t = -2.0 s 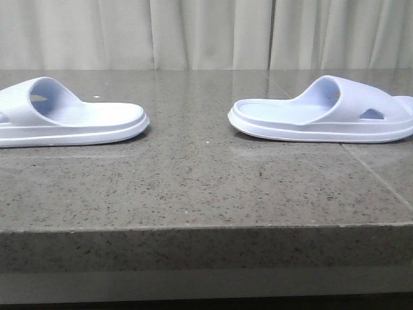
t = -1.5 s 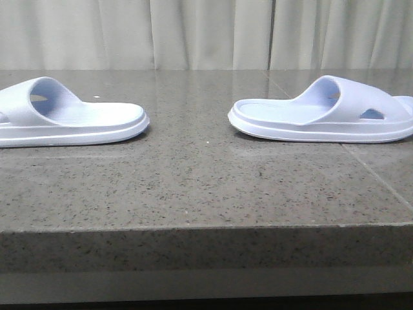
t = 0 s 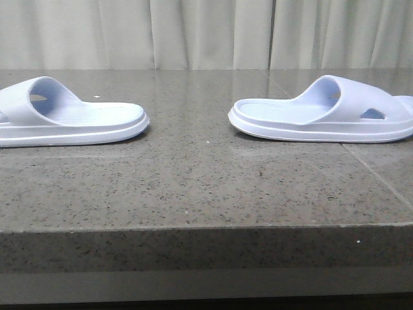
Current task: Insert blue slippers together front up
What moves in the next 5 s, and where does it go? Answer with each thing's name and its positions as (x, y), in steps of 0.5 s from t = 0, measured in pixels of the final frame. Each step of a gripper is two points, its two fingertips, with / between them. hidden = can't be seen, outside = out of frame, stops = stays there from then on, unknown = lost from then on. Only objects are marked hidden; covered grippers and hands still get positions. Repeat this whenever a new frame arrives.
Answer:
pale blue slipper: (59, 118) (59, 118) (59, 118) (59, 118) (59, 118) (59, 118) (63, 119) (68, 119) (73, 119) (68, 108) (68, 105)

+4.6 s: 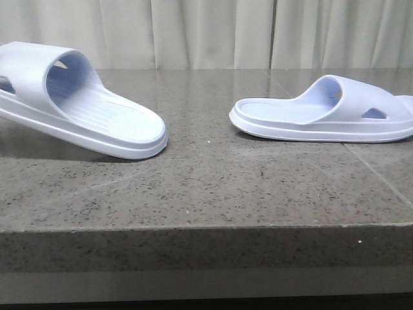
pale blue slipper: (67, 105) (68, 105) (69, 104) (69, 104) (68, 105) (67, 106) (102, 102) (155, 113) (170, 126) (161, 126) (154, 126)
pale blue slipper: (328, 115) (328, 115) (328, 115) (328, 115) (326, 115) (324, 114) (345, 83) (351, 63) (298, 89) (248, 98) (206, 105)
left gripper: outside outside outside outside outside outside outside (80, 75)/(70, 87) (95, 102)/(85, 115) (86, 105)/(76, 117) (80, 107)/(70, 119)
right gripper: outside outside outside outside (396, 99)/(409, 115) (396, 100)/(408, 115) outside outside (384, 53)/(390, 65) (325, 79)/(334, 90) (275, 98)/(286, 108)

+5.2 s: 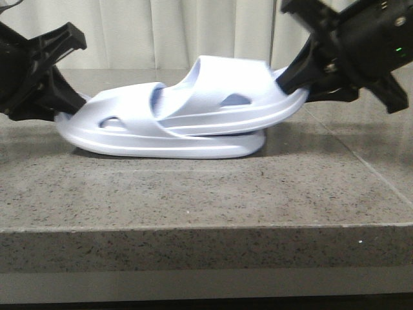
pale blue slipper: (157, 125) (171, 123) (174, 121) (173, 122) stops
pale blue slipper: (210, 102) (231, 99) (235, 96) (233, 96) stops
left gripper: (83, 106)/(73, 118) (97, 101)/(87, 112) (100, 99)/(91, 110) (103, 98)/(87, 114) (108, 97)/(83, 120) outside outside outside outside outside outside

